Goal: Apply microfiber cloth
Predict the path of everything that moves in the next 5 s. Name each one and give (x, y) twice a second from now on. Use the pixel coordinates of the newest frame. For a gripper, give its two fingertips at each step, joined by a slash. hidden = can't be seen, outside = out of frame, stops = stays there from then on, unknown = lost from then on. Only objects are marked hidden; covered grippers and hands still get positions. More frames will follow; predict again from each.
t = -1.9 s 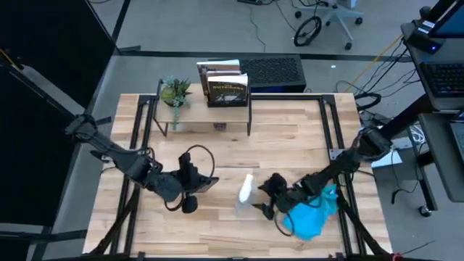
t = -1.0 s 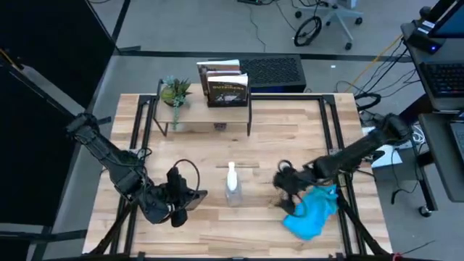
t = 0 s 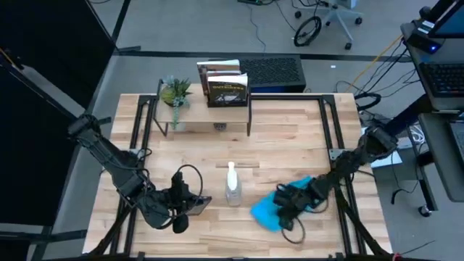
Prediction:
clear spray bottle: (233, 186) (231, 186) (227, 184) (226, 183) (235, 183) (235, 183) (235, 183) (234, 182) (232, 177) (231, 173) (231, 169)
blue microfiber cloth: (283, 203) (265, 192) (261, 193) stops
black smartphone: (196, 205) (199, 208) (215, 211) (230, 212) (243, 204) (243, 204) (243, 204) (241, 206) (233, 200) (225, 197) (218, 194)
left gripper: (204, 201)/(202, 205) (208, 204)/(207, 208) (223, 207)/(222, 212) (239, 208)/(238, 213) (251, 201)/(251, 204) (251, 201)/(250, 205) (251, 202)/(250, 206) (250, 204)/(249, 208) (241, 197)/(241, 200) (233, 194)/(233, 197) (225, 191)/(225, 194)
right gripper: (276, 202)/(277, 207) (252, 193)/(252, 197) (250, 193)/(250, 197) (251, 193)/(251, 197) (262, 192)/(262, 195) (261, 193)/(261, 198) (263, 197)/(264, 206) (267, 202)/(270, 213) (264, 199)/(266, 210) (261, 195)/(263, 207) (258, 191)/(260, 204)

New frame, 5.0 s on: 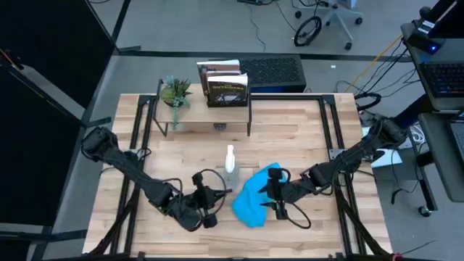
blue microfiber cloth: (259, 196) (259, 196) (264, 200) (269, 204) (265, 204) (260, 204) (254, 205) (253, 209) (252, 212) (249, 210) (249, 208)
black smartphone: (218, 194) (217, 199) (227, 201) (237, 203) (239, 200) (242, 197) stops
left gripper: (225, 191)/(225, 194) (224, 193)/(225, 197) (236, 195)/(236, 199) (245, 198)/(246, 202) (248, 195)/(248, 199) (250, 192)/(251, 196) stops
right gripper: (258, 191)/(260, 204) (252, 196)/(254, 207) (260, 202)/(260, 209) (270, 206)/(270, 210) (262, 206)/(262, 210) (255, 205)/(255, 209) (249, 202)/(249, 205) stops

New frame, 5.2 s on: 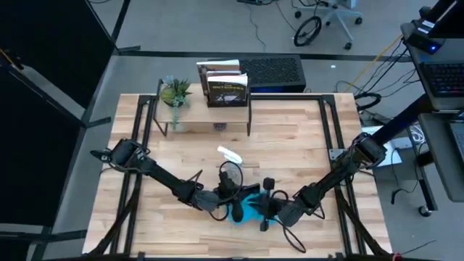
blue microfiber cloth: (248, 207) (258, 199) (254, 203) (250, 207) (252, 211) (255, 216) (257, 215) (255, 210) (255, 210) (257, 212) (256, 204)
right gripper: (247, 201)/(247, 204) (264, 194)/(263, 197) (259, 196)/(258, 199) (253, 198)/(253, 201) (252, 202)/(252, 206) (252, 207)/(252, 211) (257, 206)/(257, 210) (258, 196)/(258, 200) (260, 198)/(260, 202) (260, 203)/(261, 207) (258, 193)/(258, 197)

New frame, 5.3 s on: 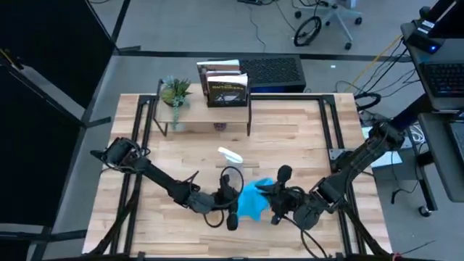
blue microfiber cloth: (255, 199) (253, 201) (252, 202) (258, 196) (277, 204) (265, 210) (253, 216) (263, 218) (279, 219) (288, 219) (288, 218)
black smartphone: (244, 201) (244, 201) (244, 199) (245, 199) (245, 202) (246, 200) (246, 198) (246, 200) (245, 203) (246, 206) (247, 211)
right gripper: (256, 186)/(257, 191) (252, 197)/(253, 200) (251, 194)/(252, 199) (262, 199)/(262, 203) (278, 199)/(279, 203) (265, 202)/(266, 206) (251, 205)/(252, 209) (262, 208)/(263, 212) (279, 210)/(279, 214) (289, 211)/(289, 215) (288, 209)/(288, 214)

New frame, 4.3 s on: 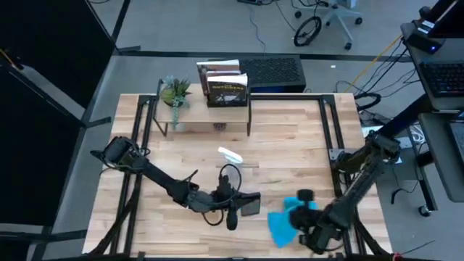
clear spray bottle: (232, 168) (235, 166) (239, 163) stops
black smartphone: (245, 204) (247, 209) (248, 214) (248, 217) (252, 216) (259, 216) (265, 206) (271, 197) (274, 183) (275, 179) (272, 178)
left gripper: (254, 198)/(254, 202) (254, 201)/(253, 206) (253, 203)/(251, 209) (253, 206)/(254, 219) (254, 209)/(253, 215) (257, 208)/(256, 214) (259, 202)/(259, 210) (261, 195)/(261, 205) stops
right gripper: (289, 212)/(289, 216) (288, 210)/(289, 214) (287, 208)/(288, 212) (287, 207)/(288, 212) (289, 207)/(288, 217) (278, 206)/(276, 220) (277, 200)/(276, 210) (277, 194)/(276, 200) (274, 181)/(273, 186) (270, 176)/(270, 181) (266, 176)/(266, 181)

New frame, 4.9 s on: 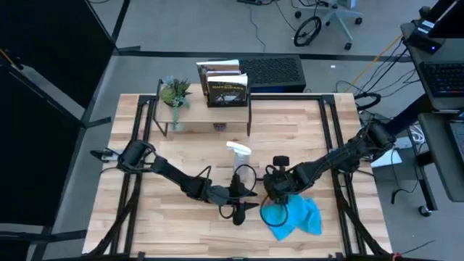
left gripper: (258, 194)/(260, 204) (258, 195)/(260, 205) (258, 195)/(260, 205) (255, 193)/(257, 203) (250, 190)/(253, 201) (247, 190)/(250, 200) (246, 191)/(249, 201) (241, 187)/(243, 198) (224, 173)/(227, 183) (220, 161)/(224, 167) (225, 169)/(228, 177)
right gripper: (266, 176)/(266, 181) (266, 174)/(265, 182) (266, 173)/(265, 183) (271, 174)/(270, 186) (280, 179)/(278, 190) (288, 186)/(287, 200) (295, 196)/(297, 213) (297, 202)/(298, 218) (279, 172)/(281, 184) (260, 162)/(262, 179) (254, 171)/(256, 186)

